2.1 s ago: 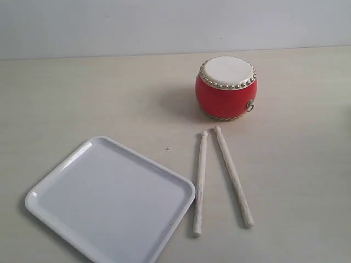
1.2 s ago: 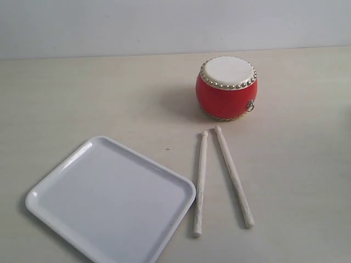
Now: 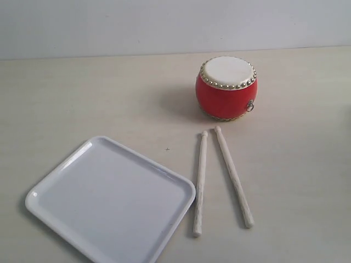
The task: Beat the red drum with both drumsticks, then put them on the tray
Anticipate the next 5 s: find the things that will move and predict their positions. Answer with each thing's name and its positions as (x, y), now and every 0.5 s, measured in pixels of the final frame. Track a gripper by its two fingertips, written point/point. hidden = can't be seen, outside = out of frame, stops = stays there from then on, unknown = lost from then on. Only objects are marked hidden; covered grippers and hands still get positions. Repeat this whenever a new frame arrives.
robot's right gripper: outside outside outside outside (306, 114)/(306, 114) (274, 152)/(274, 152) (240, 175)/(263, 172) (236, 193)/(262, 189) (231, 202)/(257, 199) (231, 199)/(256, 196) (229, 197)/(253, 194)

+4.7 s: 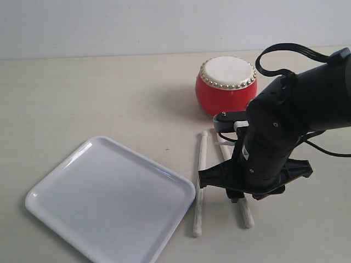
white wooden drumstick: (234, 177) (234, 177) (234, 177) (234, 177) (242, 165) hidden hidden hidden (282, 77) stops
robot's left gripper: outside outside outside outside outside outside outside outside outside (12, 110)/(12, 109) (25, 112)/(25, 112)
robot's right gripper: (231, 199)/(256, 196) (231, 201)/(256, 198) (231, 204)/(255, 200) (235, 209)/(255, 206) (247, 196)/(257, 193) (347, 75)/outside (325, 131)/(337, 127) (300, 153)/(311, 148) (291, 142)/(301, 137) (289, 140)/(300, 134) (289, 140)/(300, 134)

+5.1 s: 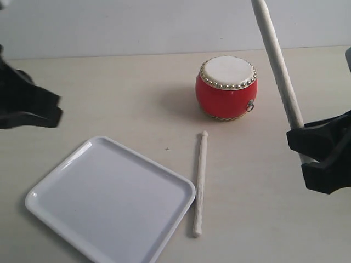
white wooden drumstick: (281, 76) (282, 77) (284, 78) (333, 63) (339, 61) (339, 61) (339, 61) (338, 61) (338, 58) (338, 56) (338, 54)
robot's left gripper: (57, 120)/(57, 120) (217, 181)/(217, 182) (201, 184)/(226, 193) (205, 183)/(239, 191) (188, 210)/(219, 219) (187, 223)/(217, 230) (196, 222)/(225, 230) (186, 219)/(213, 226) (185, 220)/(212, 230) (183, 220)/(209, 232) (194, 210)/(221, 221)
robot's right gripper: (289, 140)/(300, 134) (290, 142)/(301, 137) (295, 140)/(306, 134) (332, 123)/(344, 118) (336, 122)/(348, 117) (336, 122)/(348, 117) (335, 122)/(348, 116) (335, 121)/(347, 116) (332, 117)/(345, 111) (332, 116)/(344, 110) (331, 113)/(343, 108)

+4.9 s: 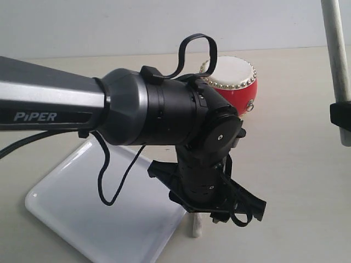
white wooden drumstick: (338, 54) (338, 53) (338, 53) (338, 53) (338, 53) (338, 53) (338, 53) hidden (342, 30) (298, 73) (282, 88)
white wooden drumstick: (201, 184) (201, 184) (201, 184) (201, 184) (201, 184) (202, 184) (204, 184) (219, 131) (144, 79) (149, 71) (164, 80)
robot's left gripper: (194, 210)/(221, 221) (195, 220)/(223, 230) (194, 223)/(221, 233) (192, 228)/(219, 238) (190, 219)/(216, 226) (191, 221)/(218, 229) (193, 222)/(204, 226) (200, 171)/(211, 175) (117, 126)/(129, 130) (114, 105)/(125, 110) (151, 112)/(160, 116)
robot's right gripper: (331, 113)/(343, 108) (330, 113)/(343, 107) (330, 113)/(343, 107) (330, 113)/(343, 107) (330, 112)/(342, 107) (330, 111)/(342, 106) (331, 112)/(343, 107) outside (343, 82)/outside (294, 111)/(304, 109) (293, 118)/(303, 116)

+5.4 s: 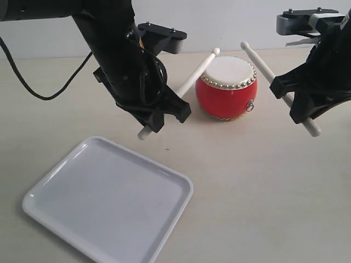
white wooden drumstick: (281, 89) (277, 69) (274, 49) (304, 27) (270, 96) (284, 44) (286, 58) (277, 84) (281, 65) (271, 77) (307, 12)
white wooden drumstick: (179, 94) (183, 88) (187, 81) (184, 94) (161, 41) (178, 77) (180, 79) (183, 64) (189, 83) (185, 66) (199, 111)
robot's left gripper: (152, 124)/(160, 129) (158, 116)/(167, 120) (159, 111)/(167, 116) (169, 122)/(177, 126) (132, 83)/(141, 86) (163, 117)/(171, 119) (161, 115)/(169, 118) (161, 107)/(169, 111) (175, 107)/(184, 111) (165, 83)/(174, 88) (176, 158)/(183, 161)
robot's right gripper: (294, 119)/(304, 117) (289, 102)/(299, 100) (285, 84)/(295, 82) (310, 35)/(321, 33) (280, 154)/(289, 152) (297, 44)/(308, 41) (286, 97)/(296, 95) (283, 103)/(292, 101) (278, 104)/(287, 102) (268, 125)/(276, 124) (306, 23)/(317, 21)

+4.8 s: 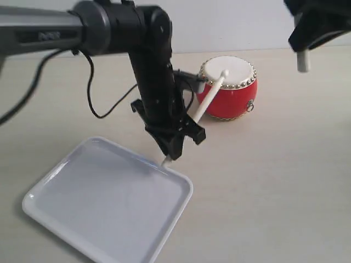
white wooden drumstick: (299, 21) (286, 44) (250, 83) (262, 52) (279, 25) (287, 16) (289, 17) (270, 26) (227, 44) (210, 50) (210, 49)
white wooden drumstick: (195, 119) (196, 74) (190, 40) (196, 71) (203, 95) (210, 115) (211, 97) (166, 81) (95, 128) (79, 156) (76, 182)
robot's left gripper: (171, 155)/(178, 159) (188, 98)/(196, 101) (169, 69)/(178, 73) (180, 139)/(187, 142) (197, 148)/(205, 149) (203, 156)/(211, 156) (218, 137)/(227, 137) (153, 131)/(161, 129) (121, 186)/(128, 182) (120, 204)/(126, 196) (116, 222)/(122, 212)
robot's right gripper: (295, 42)/(306, 40) (276, 66)/(285, 64) (252, 164)/(260, 163) (267, 55)/(277, 54) (276, 38)/(285, 37) (277, 40)/(287, 39) (282, 43)/(292, 42) (264, 41)/(273, 40) (207, 94)/(216, 92) (205, 94)/(213, 91) (204, 93)/(213, 91)

